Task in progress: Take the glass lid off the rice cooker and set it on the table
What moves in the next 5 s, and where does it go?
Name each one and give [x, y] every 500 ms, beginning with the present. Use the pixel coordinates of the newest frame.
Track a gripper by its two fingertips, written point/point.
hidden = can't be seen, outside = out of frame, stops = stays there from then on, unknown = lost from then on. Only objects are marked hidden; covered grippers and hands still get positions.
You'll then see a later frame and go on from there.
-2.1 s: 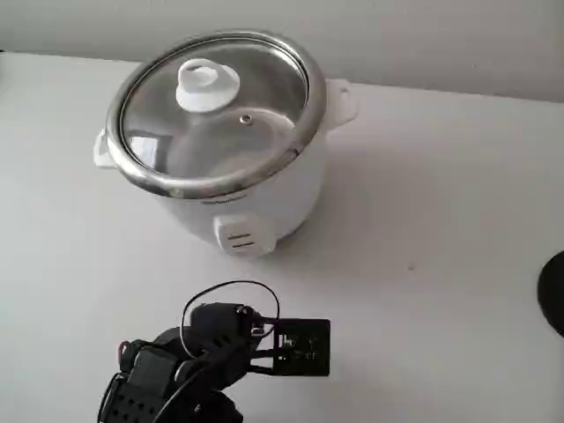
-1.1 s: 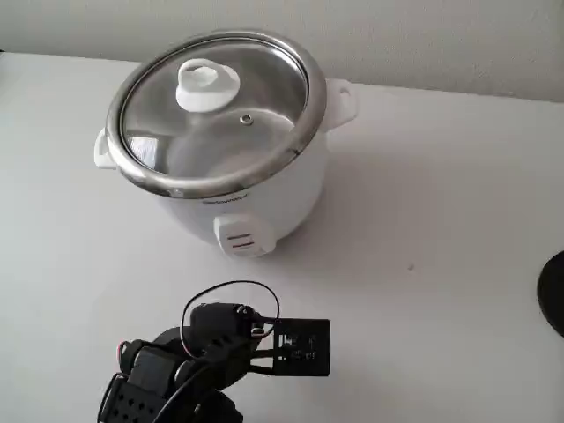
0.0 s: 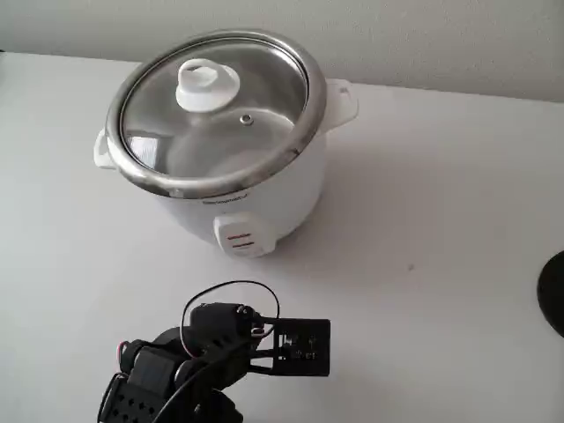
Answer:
black robot gripper: [263, 321]/[263, 331] [263, 321]/[263, 331] [263, 321]/[263, 331] [276, 316]/[275, 328] [279, 238]/[291, 266] [203, 104]/[233, 154] [167, 44]/[192, 97] [163, 39]/[187, 89] [169, 40]/[193, 89] [177, 37]/[201, 87] [176, 29]/[200, 82]

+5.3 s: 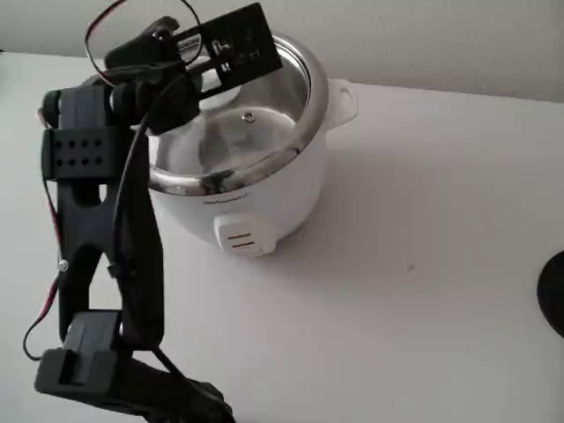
glass lid with white knob: [216, 105] [216, 105] [203, 74] [339, 156] [407, 260] [400, 298] [385, 299] [370, 300] [379, 286] [363, 293] [333, 302]
black robot gripper: [175, 25]/[199, 79] [203, 58]/[210, 76] [185, 25]/[192, 44] [326, 79]/[322, 106] [402, 204]/[394, 227] [400, 262]/[393, 280] [385, 261]/[379, 279] [371, 260]/[366, 279] [382, 247]/[376, 266] [368, 253]/[361, 270] [341, 257]/[329, 279]

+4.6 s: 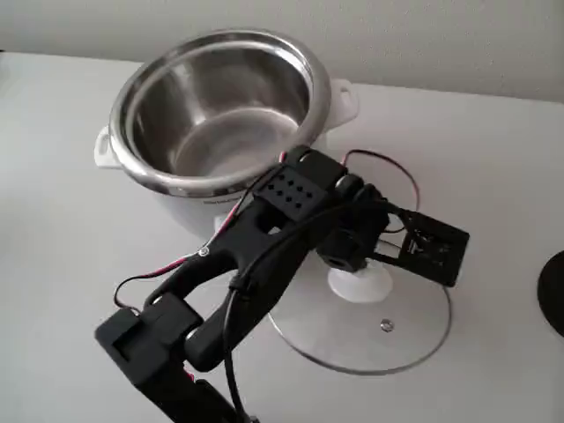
glass lid with white knob: [358, 295] [327, 304] stops
black robot gripper: [364, 256]/[357, 272] [335, 257]/[323, 280] [317, 244]/[301, 288] [297, 251]/[282, 300] [276, 290]/[269, 318] [259, 321]/[259, 333] stops

